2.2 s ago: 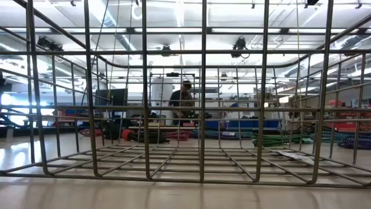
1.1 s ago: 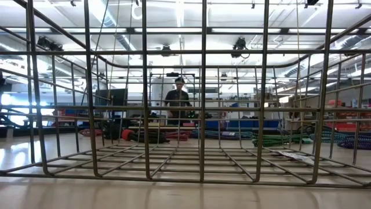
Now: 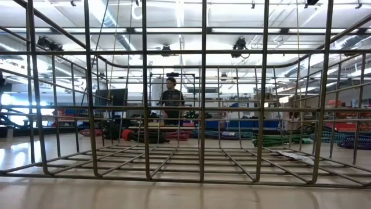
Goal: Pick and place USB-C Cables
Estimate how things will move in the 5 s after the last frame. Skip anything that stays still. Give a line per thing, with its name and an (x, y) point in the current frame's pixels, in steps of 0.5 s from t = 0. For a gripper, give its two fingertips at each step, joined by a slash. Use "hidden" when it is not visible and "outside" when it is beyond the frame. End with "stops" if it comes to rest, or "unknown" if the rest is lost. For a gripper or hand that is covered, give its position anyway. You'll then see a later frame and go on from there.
coiled black cable: (309, 129) (309, 129) (309, 129) (309, 129) (309, 129) (309, 129) (309, 129) (309, 129) (309, 129) (309, 129) (302, 125)
robot's right gripper: outside outside outside outside (273, 3)/(276, 7) (289, 54)/(293, 54) (305, 94)/(309, 94) (317, 119)/(324, 117) (312, 131)/(320, 130) (311, 130)/(314, 129) (308, 127)/(309, 127)

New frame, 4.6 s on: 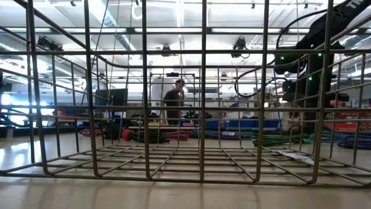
coiled black cable: (309, 129) (301, 125) (268, 61) (239, 3) (235, 0) (228, 1) (228, 1) (226, 1) (225, 1) hidden hidden
robot's right gripper: (312, 130)/(313, 129) (300, 123)/(301, 123) (238, 46)/(239, 46) outside outside outside outside outside outside outside outside

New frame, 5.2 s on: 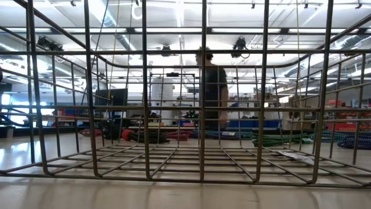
wire basket: (194, 99) (194, 99) (194, 99) (194, 99) (192, 99) (191, 99) (187, 99) (180, 98) (166, 96) (152, 94) (153, 95)
loosely knotted black cable: hidden (155, 1) (146, 8) (142, 18) (143, 32) (148, 49) (161, 72) (154, 73) (142, 91) (130, 110) (135, 98)
robot's left gripper: outside outside outside outside (189, 12)/(190, 10) (191, 32)/(191, 30) (196, 64)/(197, 63) (190, 65)/(190, 64) (175, 74)/(175, 73) (164, 107)/(164, 106) (164, 112)/(165, 112)

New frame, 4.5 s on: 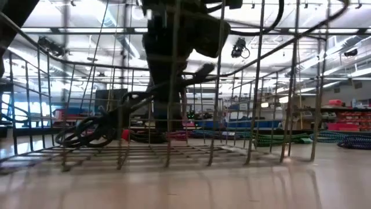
wire basket: (152, 94) (153, 95) (154, 95) (154, 95) (145, 97) (146, 97) (146, 97) (146, 97) (151, 96) stops
loosely knotted black cable: (130, 110) (135, 98) (139, 86) (113, 67) (104, 48) (84, 35) (83, 41) (113, 69) (133, 109) (133, 114) (123, 131)
robot's left gripper: (164, 107)/(164, 106) (164, 112)/(165, 112) (173, 78)/(173, 77) (150, 66)/(150, 65) (153, 44)/(153, 43) (165, 4)/(165, 2) (164, 9)/(164, 6) (178, 46)/(179, 44) (182, 98)/(183, 98) (180, 110)/(181, 109) (176, 138)/(176, 138)

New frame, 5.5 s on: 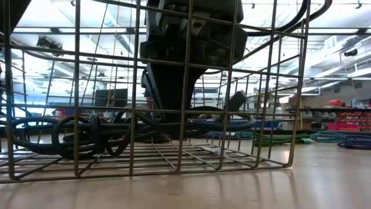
loosely knotted black cable: (126, 130) (132, 137) stops
robot's left gripper: (177, 139)/(177, 139) (190, 123)/(199, 118) (196, 39)/(204, 29) (166, 2)/outside (167, 0)/outside outside outside outside outside outside outside
robot's right gripper: outside outside outside outside/(282, 3) outside outside outside outside outside outside outside

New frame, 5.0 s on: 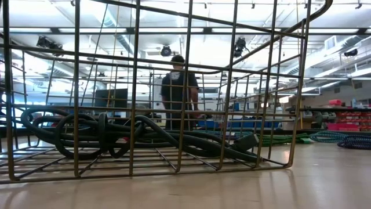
wire basket: (148, 96) (148, 96) (148, 96) (148, 96) (143, 97) (139, 97) stops
loosely knotted black cable: (132, 137) (132, 137) (132, 137) (132, 137) (133, 136) (136, 135) (138, 135) stops
coiled black cable: hidden (214, 2) (193, 17) (171, 33) (180, 89) (193, 116) stops
robot's right gripper: outside outside outside/(171, 1) (167, 44)/(167, 45) (180, 88)/(180, 88) (196, 123)/(196, 124) (203, 119)/(201, 122) (171, 21)/(171, 35) (200, 44)/(201, 46) (216, 67)/(219, 69) (224, 98)/(228, 101)

